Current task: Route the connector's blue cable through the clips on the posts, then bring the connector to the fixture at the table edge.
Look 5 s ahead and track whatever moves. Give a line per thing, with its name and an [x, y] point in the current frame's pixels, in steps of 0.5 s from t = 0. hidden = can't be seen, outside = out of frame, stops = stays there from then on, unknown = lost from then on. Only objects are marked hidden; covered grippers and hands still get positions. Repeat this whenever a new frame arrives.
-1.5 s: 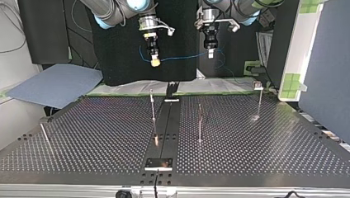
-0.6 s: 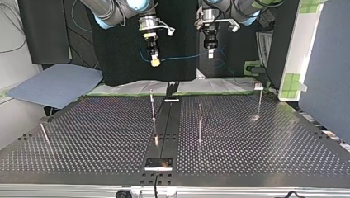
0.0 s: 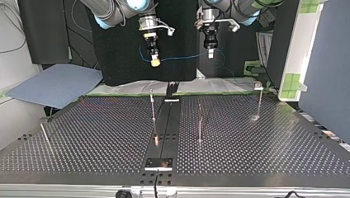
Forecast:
blue cable with connector: [198, 55] [198, 55] [198, 55] [199, 54] [200, 52] [200, 50] [200, 50] [199, 52] [194, 62] [189, 73] [185, 82]
robot's left gripper: [211, 57] [211, 57] [211, 57] [211, 57] [212, 56] [214, 54] [214, 54] [214, 54] [217, 60] [219, 75] [221, 86]
robot's right gripper: [156, 63] [156, 63] [156, 63] [156, 63] [158, 61] [159, 57] [156, 57] [155, 56] [154, 62] [143, 80] [134, 87]

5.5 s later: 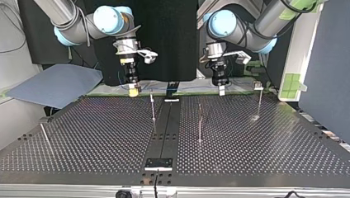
blue cable with connector: [185, 89] [184, 95] [185, 99] [186, 103] [187, 105] [186, 104] [187, 105] [185, 110] stops
robot's left gripper: [222, 94] [224, 100] [225, 107] [226, 112] [227, 119] [224, 120] [227, 126] [223, 128] [223, 130] stops
robot's right gripper: [136, 92] [133, 99] [136, 101] [136, 104] [134, 105] [132, 107] [130, 110] [125, 115] [123, 119] [125, 122] [126, 122]

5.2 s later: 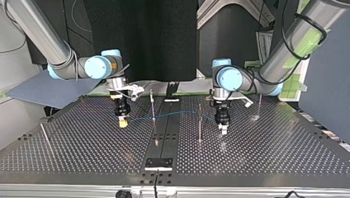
robot's left gripper: [223, 131] [225, 126] [220, 121] [223, 118] [215, 110] [207, 107] [207, 106] [207, 106] [208, 107] [209, 102] [202, 100]

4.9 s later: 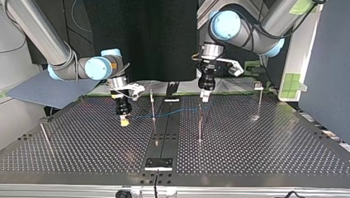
robot's left gripper: [205, 98] [193, 97] [185, 91] [191, 99] [189, 103] [187, 108] [187, 114] [190, 119] stops

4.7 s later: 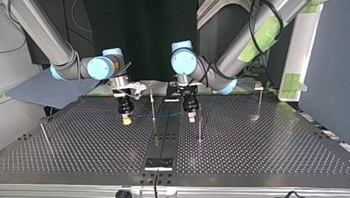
blue cable with connector: [185, 112] [185, 112] [184, 112] [184, 108] [183, 102] [182, 97] [181, 90] [181, 85] stops
robot's left gripper: [193, 118] [189, 121] [183, 121] [186, 115] [186, 106] [181, 100] [177, 95] [175, 89] stops
robot's right gripper: [129, 119] [129, 119] [129, 119] [127, 112] [128, 105] [128, 99] [129, 91] [127, 88] [126, 88] [124, 91] [120, 91]

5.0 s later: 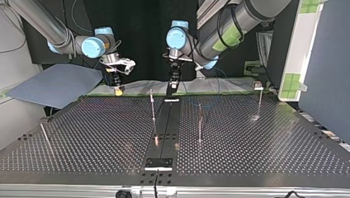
blue cable with connector: [179, 83] [178, 85] [177, 87] [176, 89] [176, 91] [176, 94] [176, 97] [176, 100] [177, 102] [176, 104] [176, 107]
robot's left gripper: [174, 87] [174, 89] [173, 91] [173, 93] [172, 94] [173, 97] [174, 101] [175, 103] [178, 107] [177, 109] [177, 111]
robot's right gripper: [120, 91] [115, 93] [114, 93] [113, 94] [113, 95] [113, 95] [112, 97] [111, 100] [112, 101] [111, 104] [111, 108]

